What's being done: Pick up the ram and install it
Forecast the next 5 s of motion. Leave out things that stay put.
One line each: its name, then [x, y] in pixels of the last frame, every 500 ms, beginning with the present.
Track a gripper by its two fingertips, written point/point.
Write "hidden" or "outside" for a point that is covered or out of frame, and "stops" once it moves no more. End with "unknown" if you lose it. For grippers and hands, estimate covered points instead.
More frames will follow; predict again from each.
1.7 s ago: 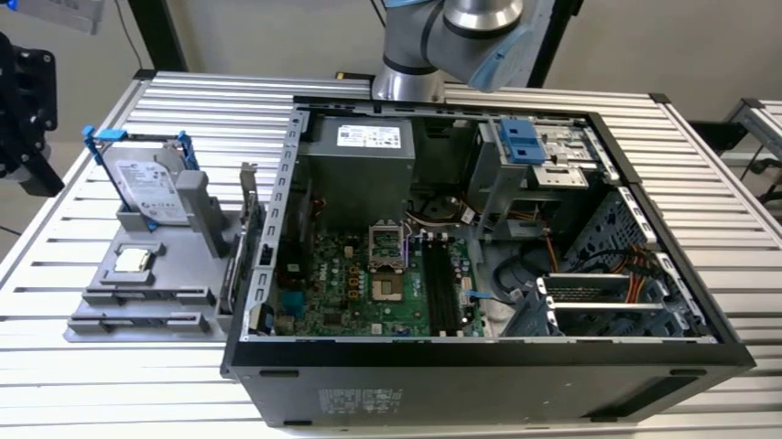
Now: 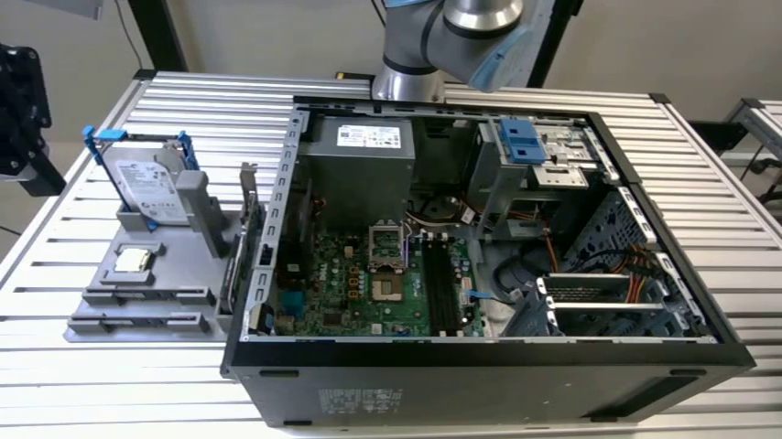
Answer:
gripper: [52, 189]/[52, 189] [52, 189]/[52, 189] [52, 189]/[52, 189] [52, 189]/[52, 189] [52, 189]/[52, 189] [52, 189]/[52, 189] [53, 189]/[53, 189] [54, 190]/[54, 190] [54, 190]/[54, 190] [54, 190]/[54, 190] [70, 144]/[15, 220]

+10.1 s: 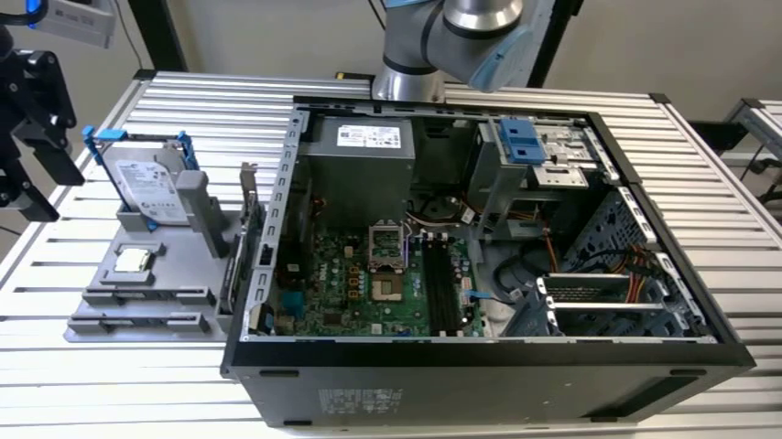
gripper: [78, 155]/[23, 229] [79, 155]/[24, 230] [79, 156]/[25, 231] [81, 159]/[28, 234] [83, 162]/[31, 237] [85, 165]/[33, 239] [86, 167]/[35, 241] [87, 169]/[36, 243] [88, 170]/[38, 245] stops

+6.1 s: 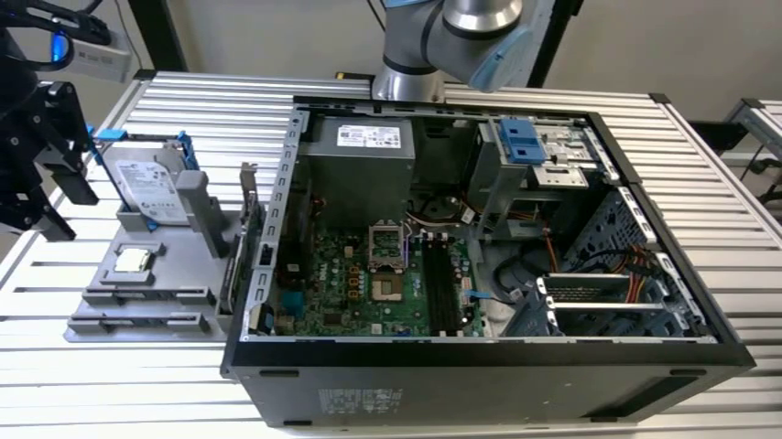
gripper: [91, 175]/[42, 249] [93, 178]/[44, 251] [94, 180]/[46, 253] [95, 181]/[47, 255] [95, 181]/[48, 255] [97, 183]/[50, 257] [98, 186]/[52, 259] [100, 188]/[54, 261] [102, 190]/[56, 264] stops

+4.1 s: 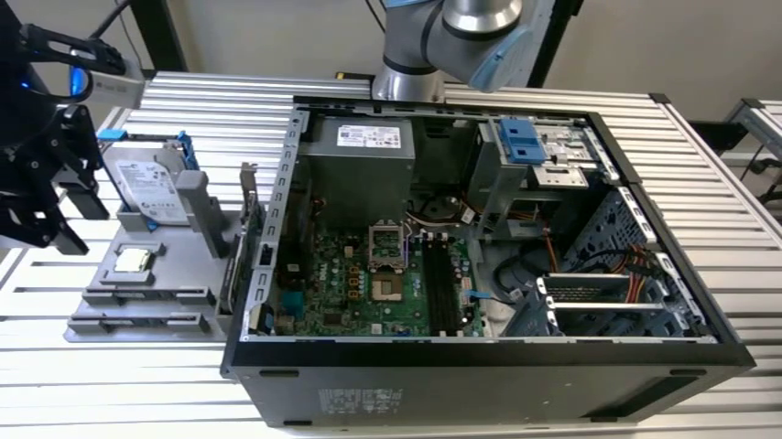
gripper: [102, 191]/[57, 264] [103, 193]/[59, 266] [104, 194]/[59, 266] [104, 195]/[60, 268] [105, 196]/[62, 269] [106, 197]/[63, 270] [106, 198]/[63, 271] [106, 200]/[65, 272] stops

